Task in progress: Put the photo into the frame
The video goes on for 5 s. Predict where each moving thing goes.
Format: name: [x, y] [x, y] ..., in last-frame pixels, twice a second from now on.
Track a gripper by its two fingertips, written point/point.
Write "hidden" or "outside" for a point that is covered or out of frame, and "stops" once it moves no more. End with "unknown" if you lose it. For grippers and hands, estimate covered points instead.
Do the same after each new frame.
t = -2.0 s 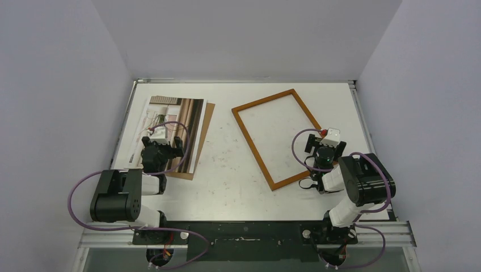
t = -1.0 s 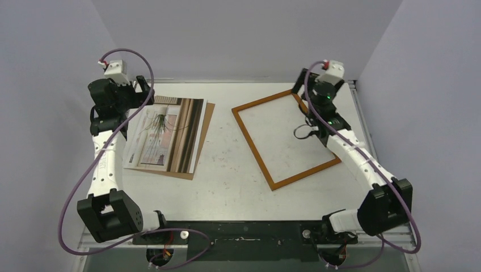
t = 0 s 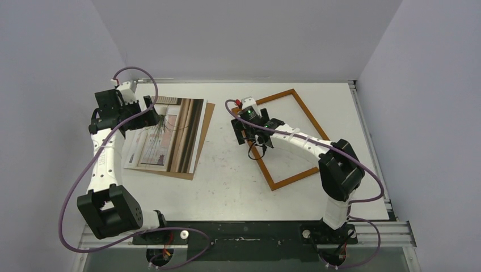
wooden picture frame: [285, 137] [285, 137] [284, 137] [267, 126] [242, 123] [220, 114] [205, 103] [205, 104] [211, 107] [216, 109] [227, 114]
robot's left gripper: [138, 122]/[160, 118] [140, 125]/[161, 122] [141, 127]/[162, 124] [147, 127]/[168, 124] [157, 129]/[176, 125] [173, 136]/[189, 129] [196, 138]/[210, 130] [201, 138]/[210, 133] [203, 137]/[215, 132] [203, 138]/[207, 136] [196, 137]/[200, 136]
robot's right gripper: [243, 137]/[262, 130] [246, 150]/[263, 142] [251, 150]/[256, 148] [235, 131]/[239, 130] [213, 112]/[218, 113] [208, 93]/[210, 96] [202, 80]/[203, 84] [204, 83]/[204, 86] [205, 85]/[204, 89] [214, 83]/[214, 87] [241, 88]/[247, 96]

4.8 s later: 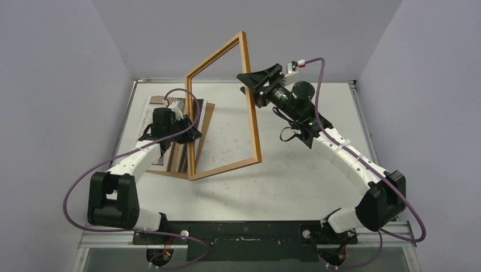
wooden picture frame: [222, 110] [233, 119] [246, 132] [259, 143] [264, 143] [266, 139] stops
robot's left gripper: [197, 135]/[201, 134] [196, 136]/[200, 135] [212, 146]/[215, 145] [223, 147]/[227, 147] [222, 144]/[241, 147] [218, 150]/[235, 154] [228, 160]/[239, 165] [211, 151]/[226, 154] [126, 123]/[146, 121] [113, 133]/[134, 132] [110, 133]/[129, 133]
robot's right gripper: [238, 76]/[240, 87] [259, 93]/[263, 97] [283, 116]/[288, 118] [295, 136]/[300, 138] [298, 140]/[302, 141] [298, 130]/[305, 131] [298, 128]/[313, 130] [276, 120]/[293, 122] [203, 133]/[221, 130] [200, 141]/[218, 140] [200, 136]/[218, 136]

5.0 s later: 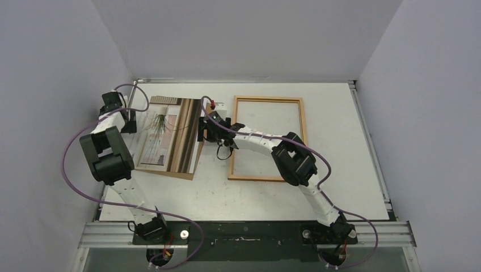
photo print of a plant by a window: [168, 134] [172, 134] [175, 134] [176, 136] [177, 137] [177, 137] [177, 137] [179, 133] stops
robot's left gripper: [109, 133]/[128, 132] [118, 134]/[136, 135] [123, 136]/[141, 137] [125, 138]/[142, 138] [126, 138]/[143, 138] [127, 139]/[143, 139] stops
robot's right gripper: [200, 136]/[218, 136] [202, 135]/[220, 136] [198, 135]/[214, 137] [196, 136]/[211, 140] [196, 143]/[212, 147] [196, 161]/[213, 166] [192, 164]/[209, 170] [186, 149]/[201, 156] [187, 153]/[198, 161] [192, 158]/[199, 163] [196, 160]/[199, 162]

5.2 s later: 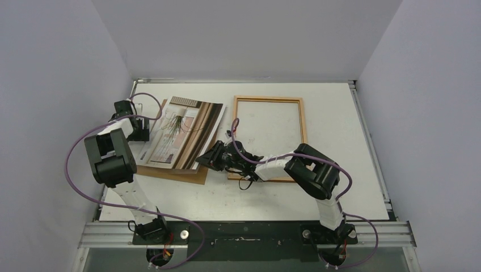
robot's left gripper: [129, 141]/[145, 141] [128, 145]/[145, 144] [127, 145]/[145, 144] [128, 147]/[145, 146] [134, 141]/[151, 141] [142, 152]/[159, 152] [141, 152]/[157, 152] [137, 152]/[153, 151] [133, 150]/[148, 147] [125, 157]/[142, 156] [130, 157]/[145, 157]
robot's right gripper: [197, 159]/[199, 161] [199, 159]/[202, 161] [201, 157]/[203, 159] [204, 159]/[205, 160] [206, 159]/[207, 160] [206, 159]/[209, 160] [211, 161]/[212, 162] [209, 161]/[217, 165] [207, 165]/[220, 169] [205, 166]/[218, 170] [203, 165]/[215, 171]

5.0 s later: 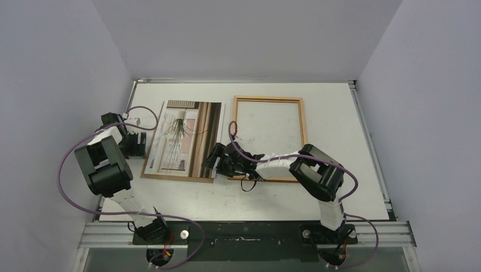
robot's left gripper: [130, 157]/[145, 157] [130, 157]/[145, 157] [129, 157]/[145, 157] [129, 157]/[145, 157] [131, 158]/[147, 158] [131, 158]/[146, 158] [132, 159]/[147, 158] [134, 159]/[148, 158] [141, 162]/[154, 160] stops
robot's right gripper: [203, 165]/[215, 171] [201, 164]/[214, 170] [197, 161]/[207, 166] [183, 165]/[194, 169] [198, 181]/[211, 184] [192, 178]/[203, 181] [194, 185]/[203, 185] [196, 182]/[200, 181] [193, 177]/[202, 176] [194, 177]/[200, 176] [207, 171]/[224, 171]

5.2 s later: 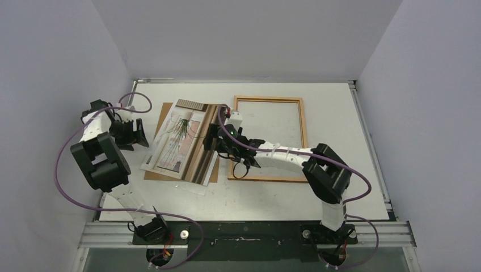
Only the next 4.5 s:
robot's left gripper: [135, 149]/[148, 146] [142, 132]/[156, 129] [140, 124]/[154, 121] [142, 126]/[156, 124] [144, 126]/[157, 124] [145, 126]/[157, 124] [145, 126]/[158, 124] stops
robot's right gripper: [204, 142]/[223, 144] [209, 139]/[226, 141] [217, 132]/[234, 135] [214, 122]/[230, 128] [212, 119]/[226, 127] [213, 114]/[230, 121] [218, 114]/[236, 119] [213, 117]/[231, 122] [211, 118]/[228, 124] [209, 122]/[225, 130]

